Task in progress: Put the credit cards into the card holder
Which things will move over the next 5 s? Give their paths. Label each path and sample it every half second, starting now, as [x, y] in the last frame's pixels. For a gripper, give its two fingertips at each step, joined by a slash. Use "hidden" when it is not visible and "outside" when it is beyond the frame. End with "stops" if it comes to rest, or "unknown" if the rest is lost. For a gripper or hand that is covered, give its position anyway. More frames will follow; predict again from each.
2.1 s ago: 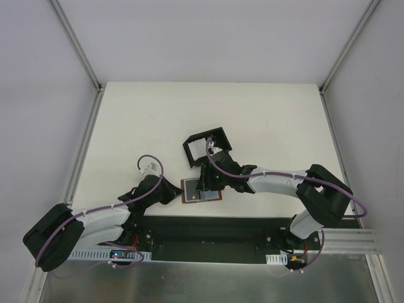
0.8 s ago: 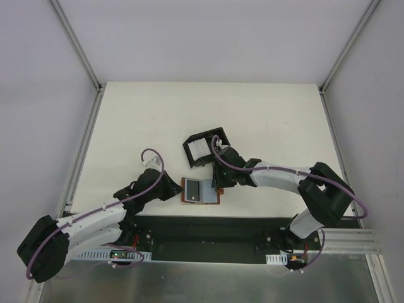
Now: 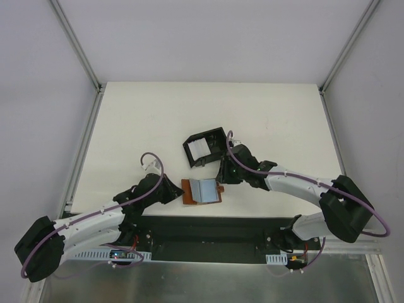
robot's right gripper: [216, 179]/[222, 179] [204, 184]/[209, 184] [204, 189]/[210, 189] [194, 189]/[199, 189] [199, 179]/[206, 179] [207, 187]/[214, 187] [201, 188]/[207, 188] [186, 187]/[192, 187] [194, 169]/[201, 169] [200, 141]/[211, 141] [198, 147]/[209, 147]

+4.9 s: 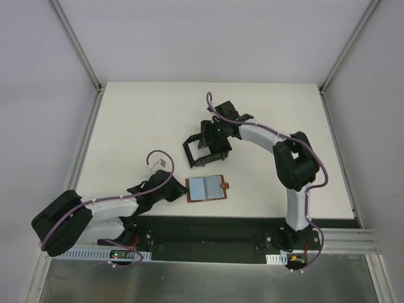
black tray with white card stack: [207, 147] [206, 148] [205, 148] [204, 148] [203, 149] [202, 149] stops
robot's right gripper: [199, 147]/[210, 147] [199, 148]/[208, 148] [200, 146]/[206, 147] [202, 146]/[205, 146] [206, 143]/[206, 143] [205, 143]/[206, 143] [205, 143]/[205, 143] [200, 142]/[208, 143] [193, 148]/[203, 149] [195, 148]/[200, 148] [196, 146]/[199, 146]

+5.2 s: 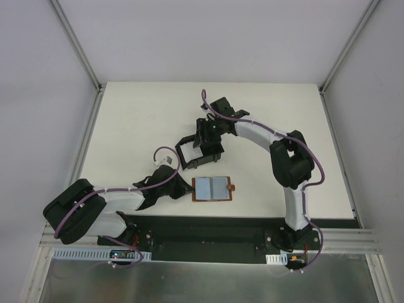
black tray with white card stack: [199, 150] [198, 151] [196, 151] [196, 151] [196, 151] [200, 150] [207, 149] [214, 149] stops
robot's right gripper: [194, 146]/[202, 147] [192, 150]/[199, 150] [196, 150]/[197, 150] [197, 147]/[197, 147] [201, 144]/[201, 144] [206, 145]/[209, 145] [225, 151]/[228, 151] [225, 148]/[231, 148] [213, 146]/[223, 146] [212, 148]/[218, 148] [213, 146]/[217, 146]

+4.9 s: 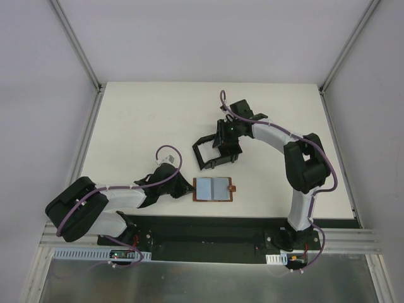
dark credit card: hidden [219, 146] [221, 143] [221, 145] hidden [225, 168] [218, 190] [217, 188] [218, 188] [218, 190] [216, 191]
robot's right gripper: [213, 146]/[217, 147] [215, 145]/[216, 145] [217, 141]/[217, 141] [217, 135]/[217, 135] [224, 140]/[224, 140] [223, 163]/[223, 163] [219, 185]/[219, 185] [220, 182]/[220, 182] [221, 184]/[221, 184] [221, 187]/[221, 187] [220, 188]/[220, 188]

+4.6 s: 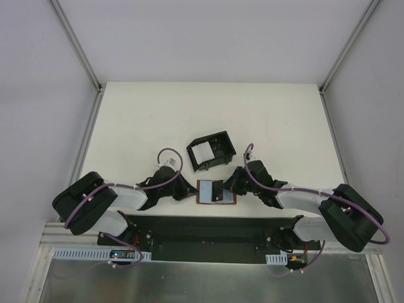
dark credit card: [217, 191] [215, 191] [212, 191] [209, 192] [206, 192] [205, 193] [205, 192] [207, 191] stops
robot's right gripper: [220, 187]/[220, 187] [219, 188]/[219, 188] [213, 188]/[215, 189] [212, 188]/[216, 189] [209, 189]/[213, 190] [217, 186]/[224, 186] [214, 191]/[221, 191] [199, 189]/[205, 189] [209, 182]/[216, 181] [219, 190]/[227, 190] [222, 192]/[231, 192]

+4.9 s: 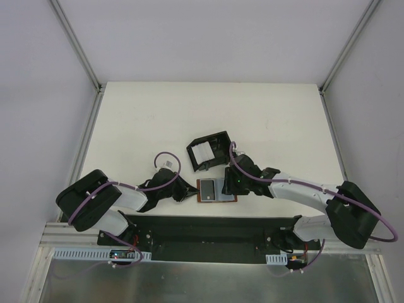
robot's right gripper: [222, 191]/[231, 192] [223, 192]/[229, 192] [219, 191]/[221, 191] [199, 191]/[205, 190] [202, 166]/[210, 166] [205, 145]/[219, 144] [204, 146]/[218, 145] [201, 150]/[213, 150] [201, 150]/[210, 150] [204, 148]/[207, 148] [209, 146]/[209, 146]

